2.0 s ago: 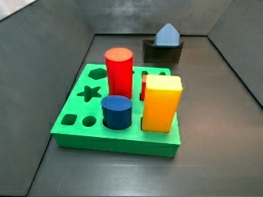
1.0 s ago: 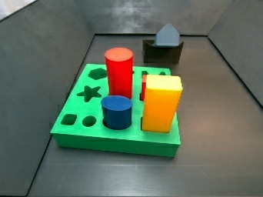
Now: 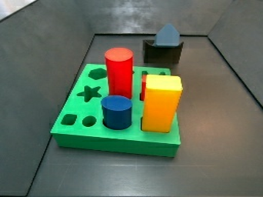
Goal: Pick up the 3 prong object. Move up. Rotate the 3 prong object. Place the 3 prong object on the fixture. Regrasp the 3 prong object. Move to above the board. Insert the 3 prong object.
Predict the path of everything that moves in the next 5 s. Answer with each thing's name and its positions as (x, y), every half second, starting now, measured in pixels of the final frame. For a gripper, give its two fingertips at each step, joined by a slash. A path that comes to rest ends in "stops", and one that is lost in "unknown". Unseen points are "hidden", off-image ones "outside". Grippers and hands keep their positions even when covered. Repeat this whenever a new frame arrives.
gripper: outside outside outside outside outside outside outside outside (176, 9)/(147, 8) (175, 30)/(148, 29) (175, 44)/(150, 44)

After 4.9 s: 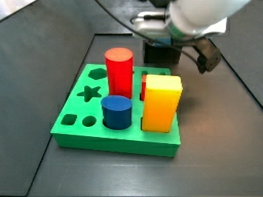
light blue three-prong object: (166, 37) (166, 33) (167, 21) (166, 6) hidden hidden (132, 1) (133, 2) (133, 3) (134, 4) (136, 6)
gripper: (175, 42)/(150, 42) (171, 42)/(159, 42) (172, 26)/(160, 25) (174, 5)/(160, 4) outside outside outside outside outside outside outside

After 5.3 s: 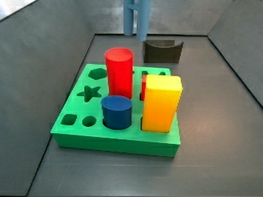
light blue three-prong object: (137, 8) (137, 11) (136, 15) (134, 18) (132, 23) (130, 28) (128, 33) (125, 36) (123, 40) (122, 45) (123, 52)
gripper: outside outside outside outside (136, 10)/(128, 5) (133, 22)/(126, 17) (131, 30)/(124, 25) (129, 34)/(121, 28) (126, 37)/(119, 31) (124, 42)/(117, 36) (126, 50)/(120, 44)

